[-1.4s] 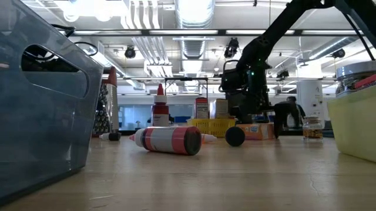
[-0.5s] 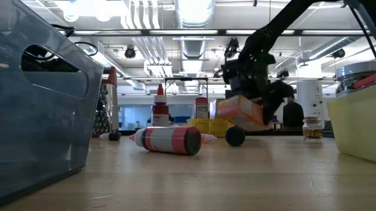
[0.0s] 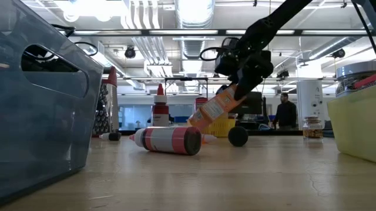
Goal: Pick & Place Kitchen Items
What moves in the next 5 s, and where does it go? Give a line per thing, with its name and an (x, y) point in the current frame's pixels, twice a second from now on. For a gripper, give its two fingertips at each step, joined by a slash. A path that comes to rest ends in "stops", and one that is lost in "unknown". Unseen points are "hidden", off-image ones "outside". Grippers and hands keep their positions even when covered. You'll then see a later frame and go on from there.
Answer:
orange cereal box: (217, 107) (219, 109) (220, 111) (222, 105) (224, 69) (223, 38) (217, 13) (213, 8) (210, 8) (208, 6) (206, 4)
robot's left gripper: (101, 113)/(101, 112) (101, 113)/(101, 112) (101, 113)/(101, 112) (101, 113)/(101, 112) (101, 113)/(100, 112) (102, 112)/(101, 112) (113, 88)/(116, 79) (120, 81)/(123, 59) (152, 53)/(154, 29) (197, 26)/outside (200, 18)/outside
robot's right gripper: (233, 98)/(221, 109) (232, 91)/(221, 107) (231, 91)/(221, 107) (230, 92)/(221, 106) (237, 70)/(226, 86) (240, 9)/(227, 26) outside/(222, 9) outside/(219, 9) outside/(217, 10) outside/(215, 5) outside/(215, 1)

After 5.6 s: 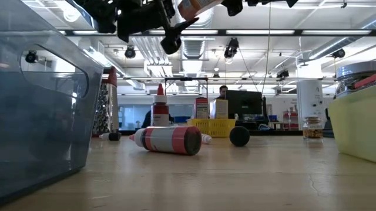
orange cereal box: (203, 1) (193, 2) (191, 1) (192, 1) (207, 30) (210, 43) (210, 49) stops
robot's left gripper: (199, 19)/outside (197, 7)/outside (196, 4)/outside (197, 4)/outside (197, 40)/(199, 24) (196, 46)/(200, 32) (200, 47)/(203, 38) (200, 45)/(203, 38) stops
robot's right gripper: outside outside outside outside/(229, 4) (260, 27)/(250, 38) (257, 32)/(245, 42) (240, 28)/(237, 22) (219, 22)/(222, 17) (206, 33)/(211, 24) (205, 42)/(209, 35) (205, 44)/(208, 39)

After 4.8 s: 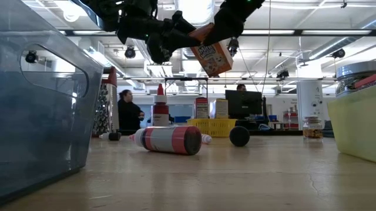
orange cereal box: (210, 50) (210, 50) (210, 50) (211, 50) (212, 52) (216, 59) (226, 70) (236, 79) (231, 78) (219, 72) (214, 78)
robot's left gripper: (201, 44)/(203, 37) (201, 43)/(204, 37) (201, 44)/(203, 37) (201, 45)/(203, 38) (200, 48)/(204, 38) (197, 42)/(201, 25) (193, 45)/(197, 25) stops
robot's right gripper: (205, 44)/(208, 38) (205, 44)/(208, 39) (205, 44)/(208, 40) (206, 44)/(208, 40) (206, 43)/(208, 40) (209, 50)/(213, 48) (218, 57)/(227, 56) (228, 70)/(237, 69) (221, 62)/(229, 62) (209, 59)/(217, 61) (203, 68)/(211, 69)

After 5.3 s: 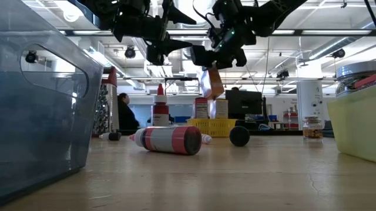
orange cereal box: (211, 81) (210, 83) (213, 84) (209, 82) (207, 81) (207, 81) (210, 82) (209, 82) (210, 86) (213, 90) (211, 110)
robot's right gripper: (203, 68)/(211, 68) (204, 71)/(212, 71) (205, 71)/(214, 72) (203, 71)/(212, 71) (202, 68)/(210, 70) (202, 67)/(210, 69) (206, 69)/(215, 70) (204, 67)/(213, 69) (209, 74)/(218, 76) (208, 79)/(216, 80) (206, 97)/(214, 98)

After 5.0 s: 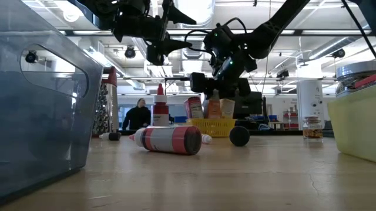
robot's right gripper: (206, 97)/(214, 98) (202, 95)/(215, 95) (197, 73)/(209, 73) (203, 82)/(203, 82) (207, 91)/(207, 91) (205, 96)/(205, 96) (208, 76)/(208, 76) (224, 67)/(224, 67) (253, 58)/(253, 58) (285, 57)/(285, 57) (347, 15)/(347, 15)

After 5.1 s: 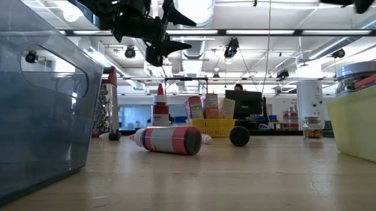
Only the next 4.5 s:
robot's right gripper: (366, 12)/(366, 12) outside outside outside outside outside outside outside outside outside

